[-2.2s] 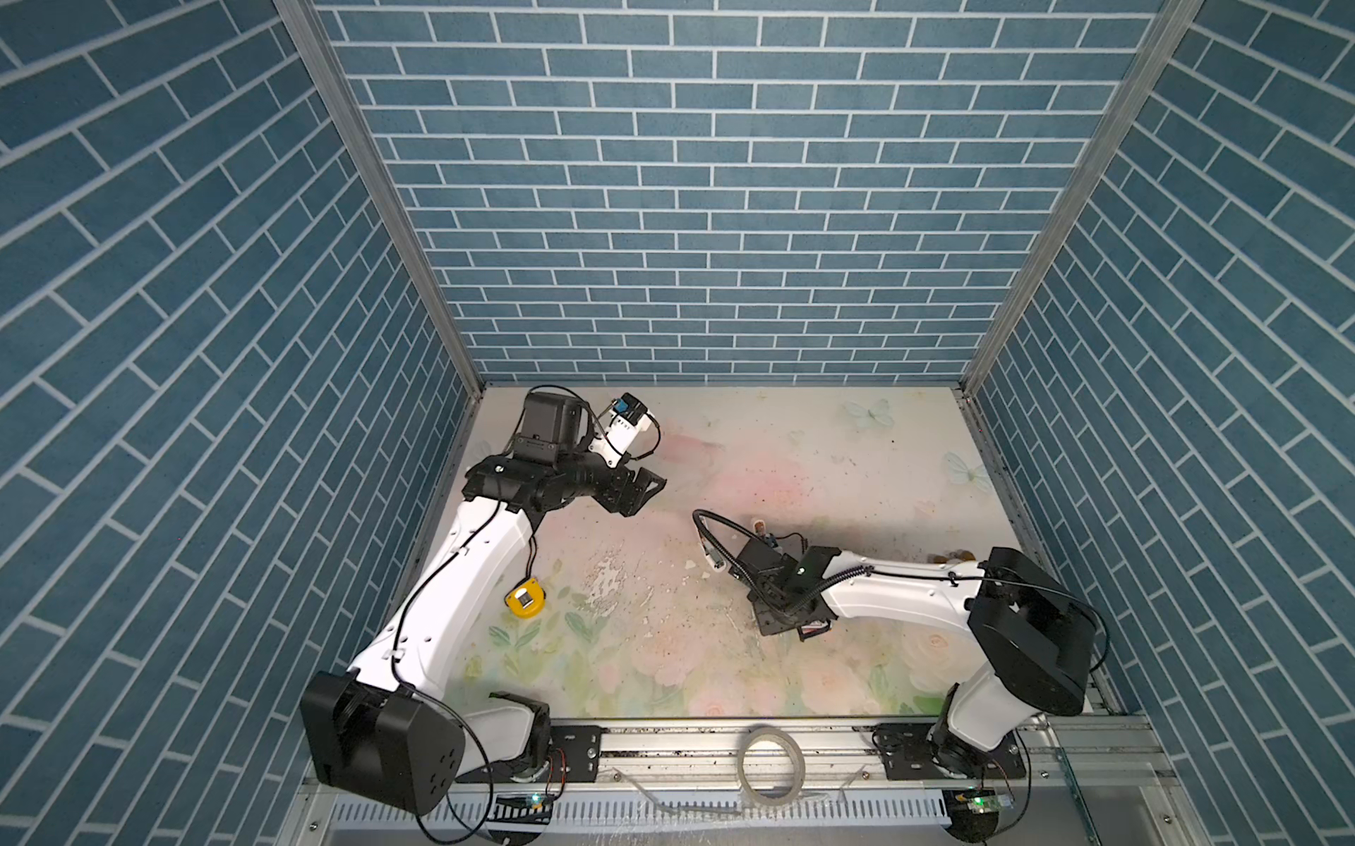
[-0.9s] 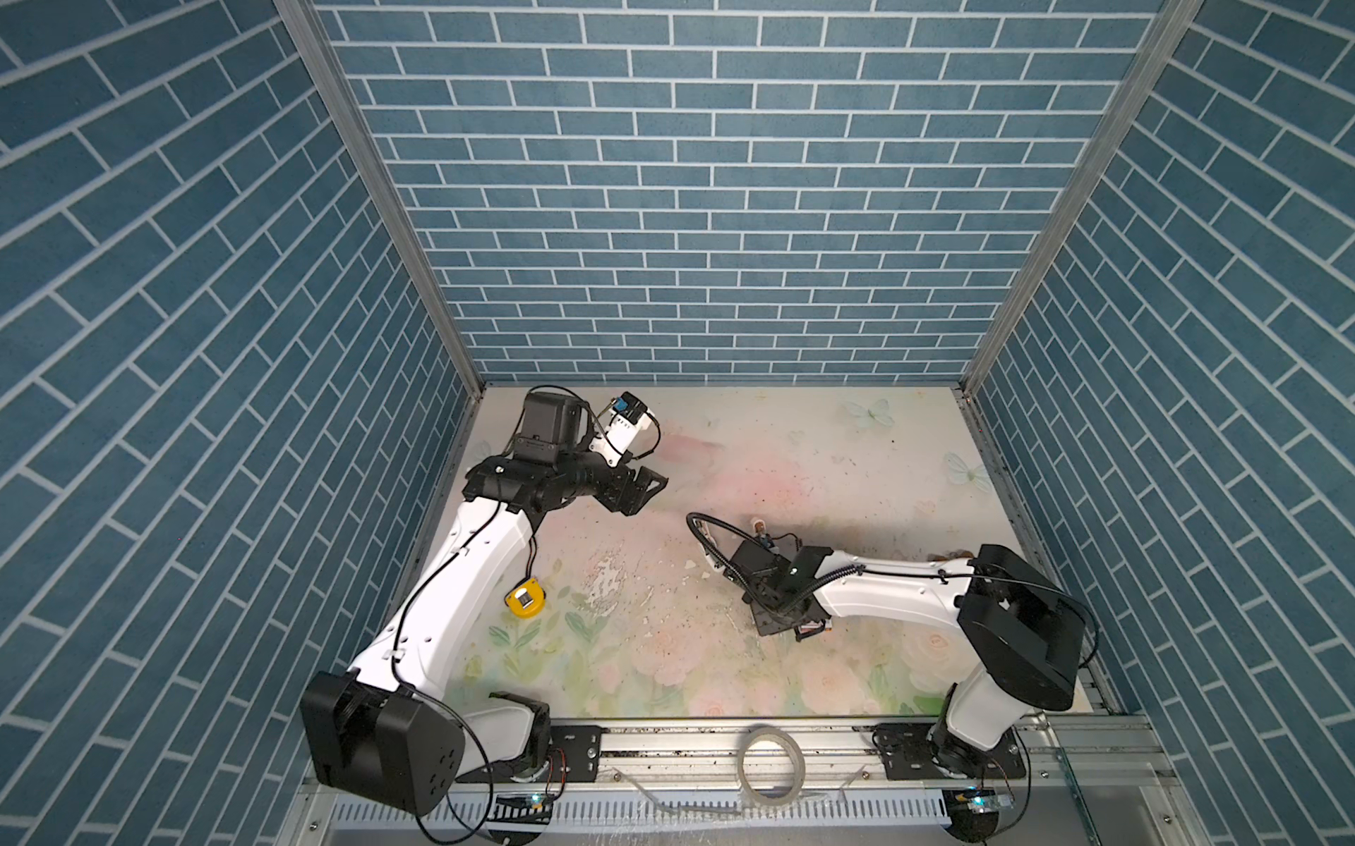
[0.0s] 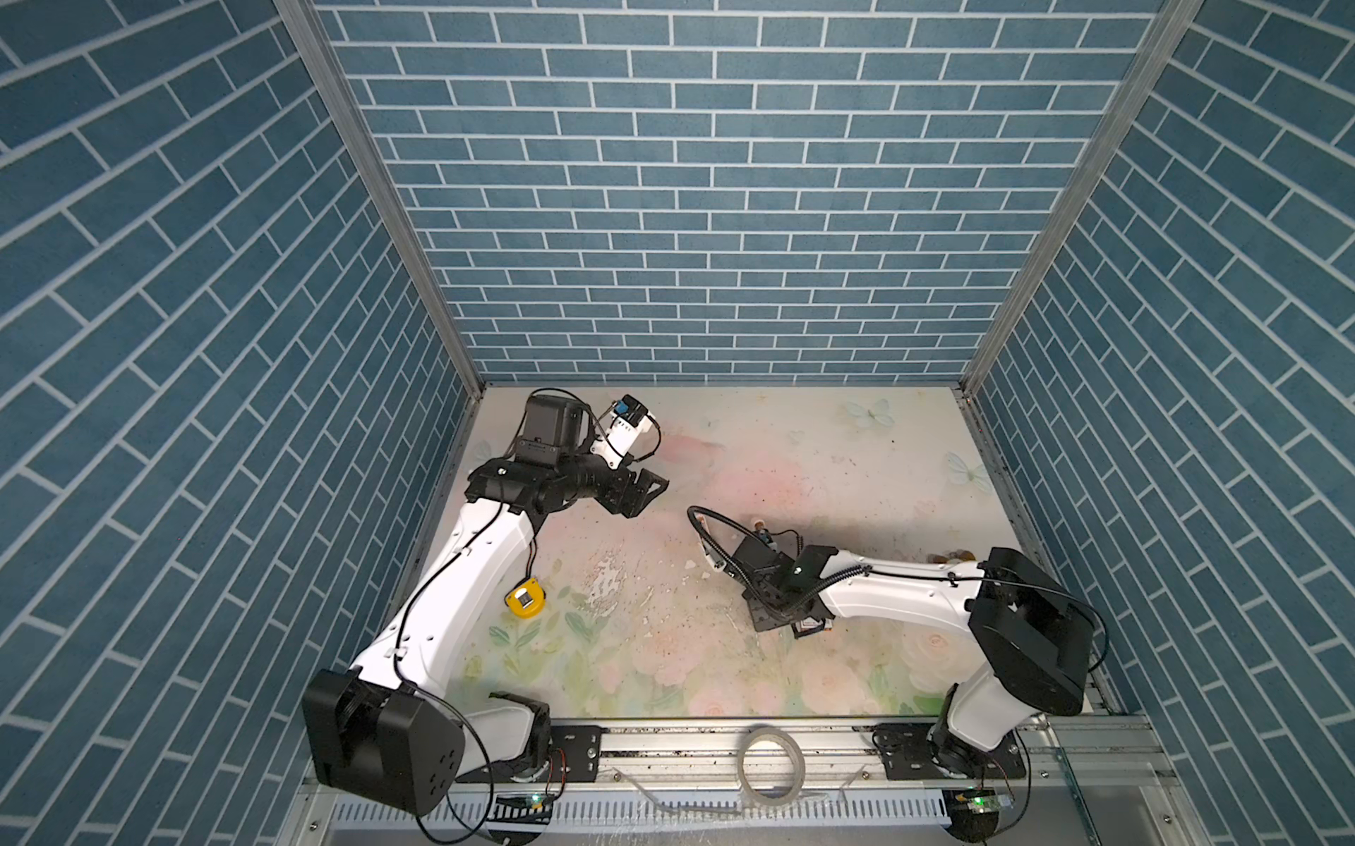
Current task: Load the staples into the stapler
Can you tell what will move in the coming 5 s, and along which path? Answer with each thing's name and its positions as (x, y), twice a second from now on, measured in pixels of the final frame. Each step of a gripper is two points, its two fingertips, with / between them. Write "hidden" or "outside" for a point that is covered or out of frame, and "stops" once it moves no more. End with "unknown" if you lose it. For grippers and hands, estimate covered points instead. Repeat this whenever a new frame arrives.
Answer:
robot's right gripper: (763, 610)/(777, 605) (763, 610)/(776, 606) (765, 613)/(775, 609) (764, 614)/(777, 610) (763, 612)/(775, 608) (765, 611)/(771, 609) (765, 611)/(770, 609) (757, 596)/(762, 594) (753, 561)/(758, 560) (761, 546)/(766, 544) (764, 549)/(769, 548)

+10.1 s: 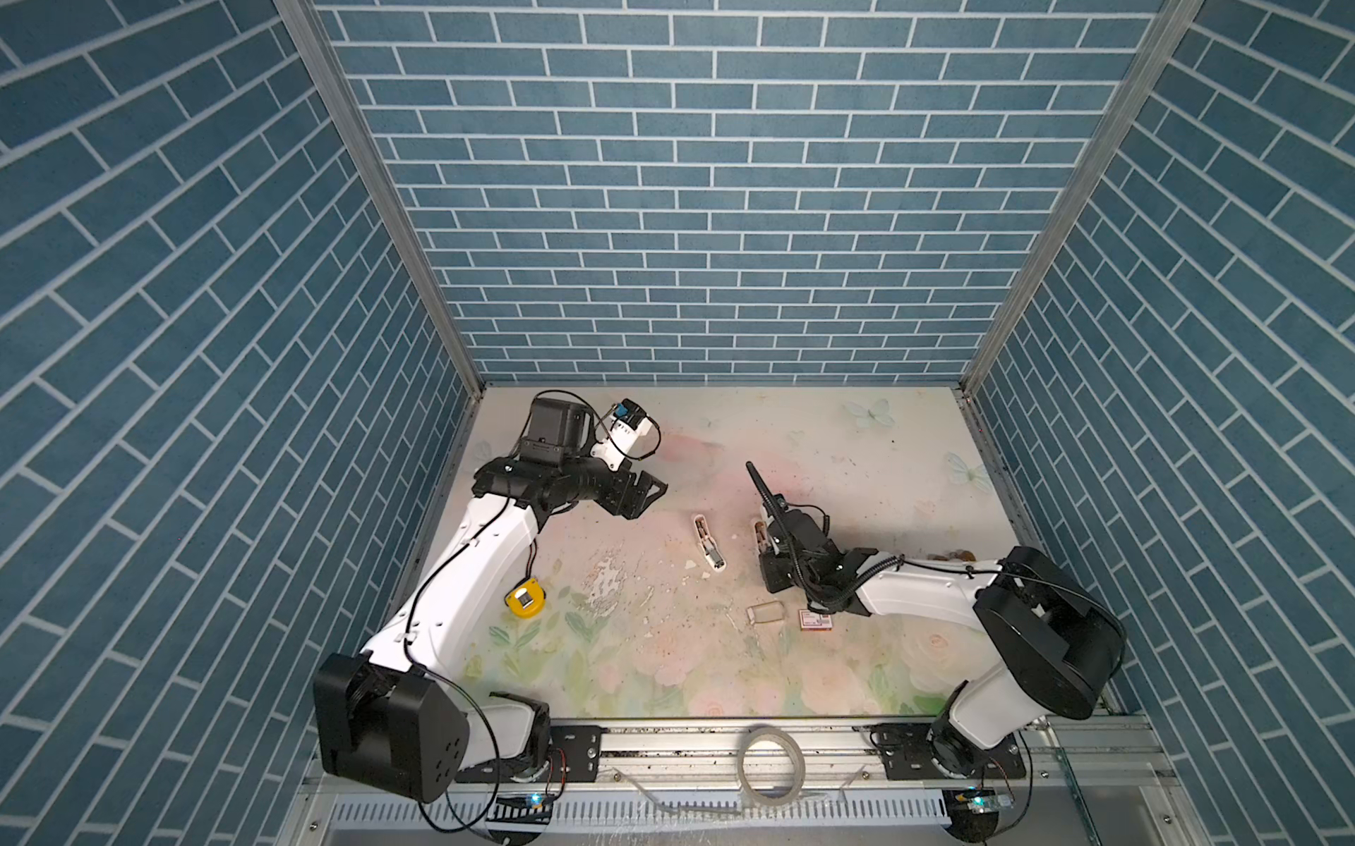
robot's right gripper: (767, 556)/(772, 554) (766, 557)/(773, 555) (768, 564)/(776, 561) (768, 567)/(780, 562) (763, 558)/(783, 551) (775, 544)/(795, 538) stops

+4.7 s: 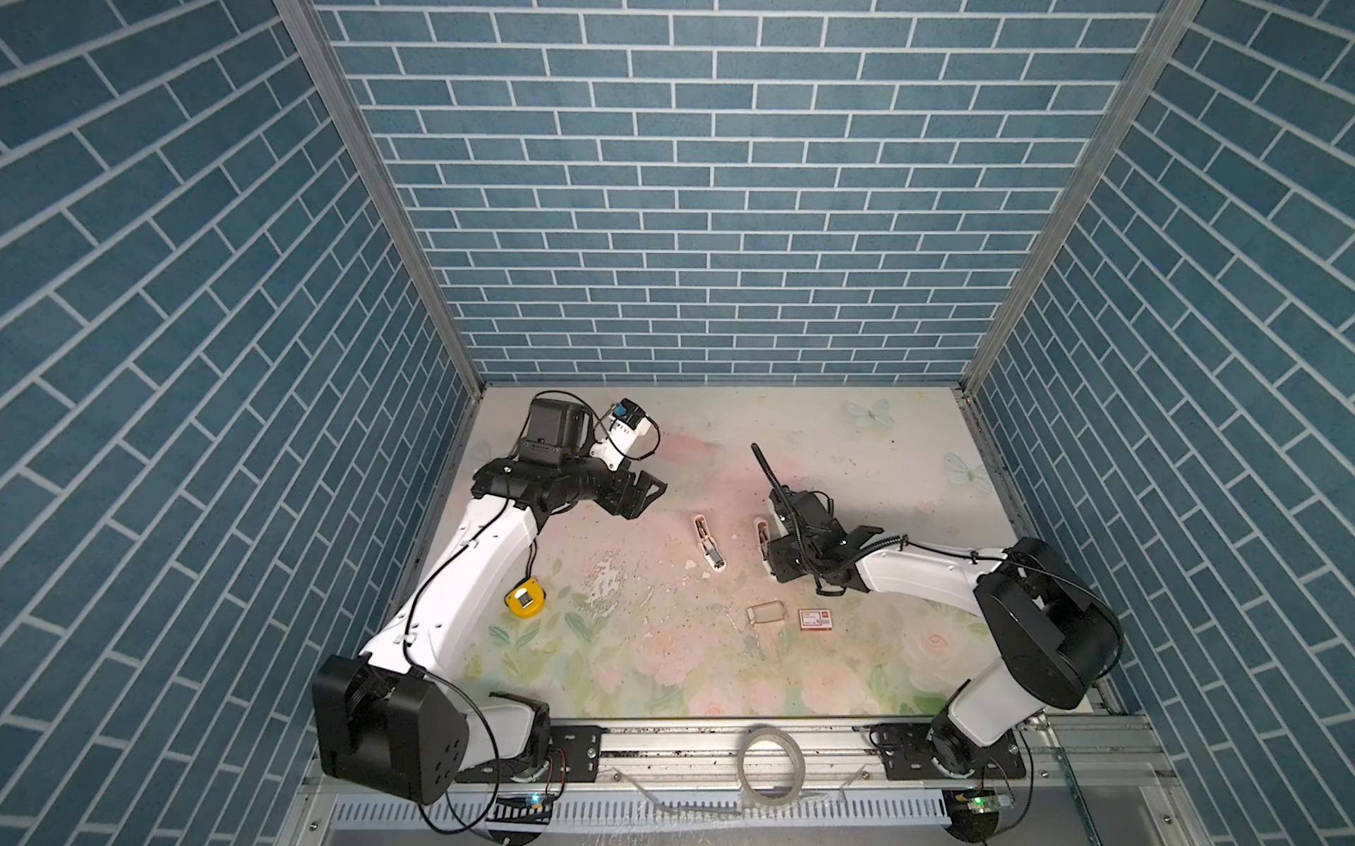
small pink stapler: (707, 541) (707, 541) (707, 541) (707, 541) (707, 541) (705, 541) (702, 544) (688, 558) (669, 581) stops
robot's left gripper: (630, 465)/(664, 488) (630, 465)/(664, 488) (611, 447)/(653, 477) (607, 449)/(648, 481) (612, 454)/(652, 487) (613, 458)/(652, 491) (607, 458)/(646, 490) (570, 448)/(614, 473) (555, 451)/(598, 472) (563, 454)/(602, 478) (569, 481)/(598, 513)
robot's right gripper: (770, 555)/(789, 548) (769, 538)/(788, 531) (718, 527)/(737, 517) (707, 553)/(725, 542) (704, 554)/(722, 544) (706, 559)/(718, 551) (705, 557)/(711, 553) (692, 573)/(697, 568) (673, 604)/(682, 590) (675, 608)/(687, 588) (683, 605)/(696, 587)

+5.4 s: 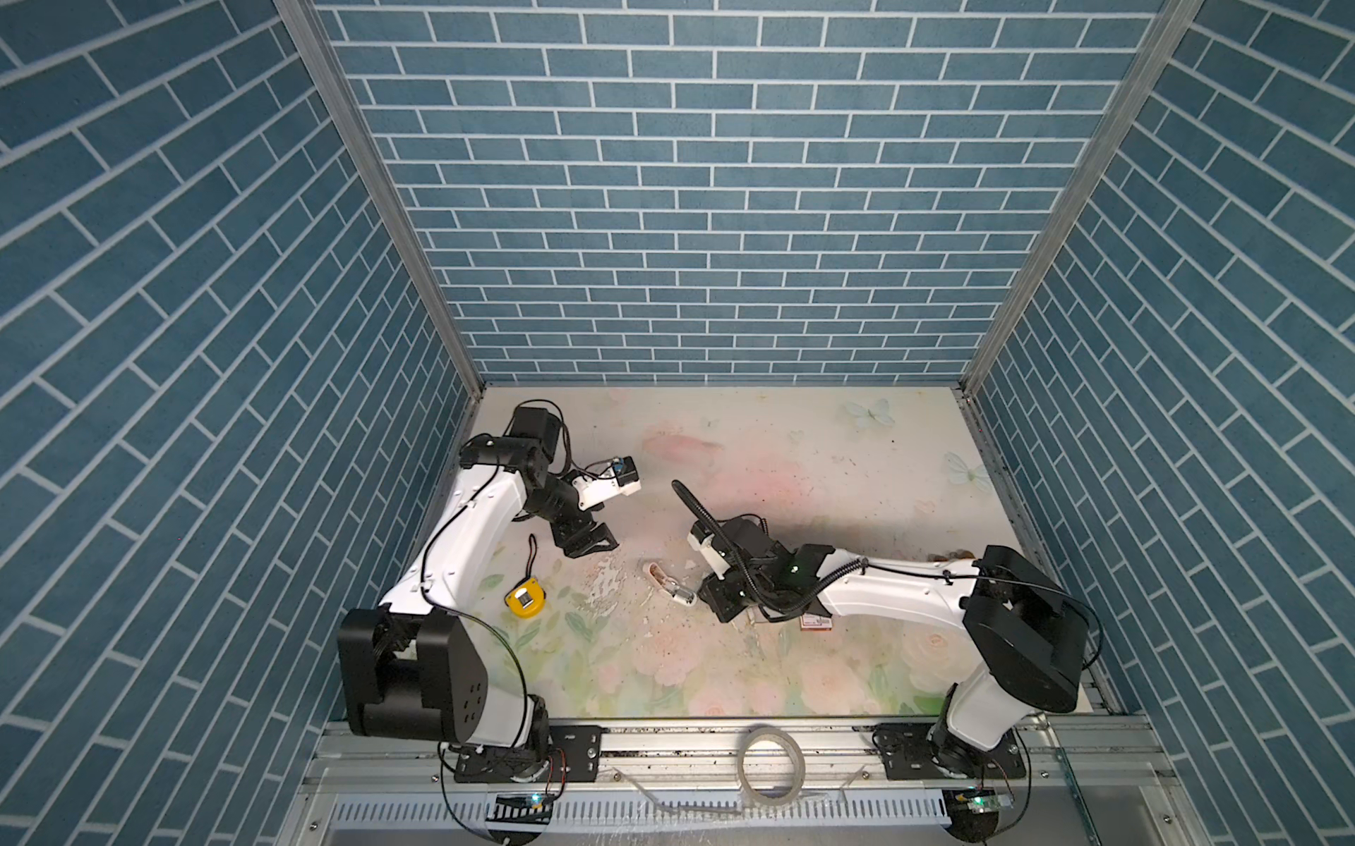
robot's left gripper: (602, 510)/(613, 547) (624, 536)/(626, 563) (645, 549)/(643, 576) (650, 559)/(646, 584) (651, 566)/(647, 583) (651, 570)/(648, 586) (647, 575)/(644, 592) (648, 578)/(646, 589) (654, 579)/(651, 591) (666, 580)/(663, 592) (679, 586)/(677, 597)

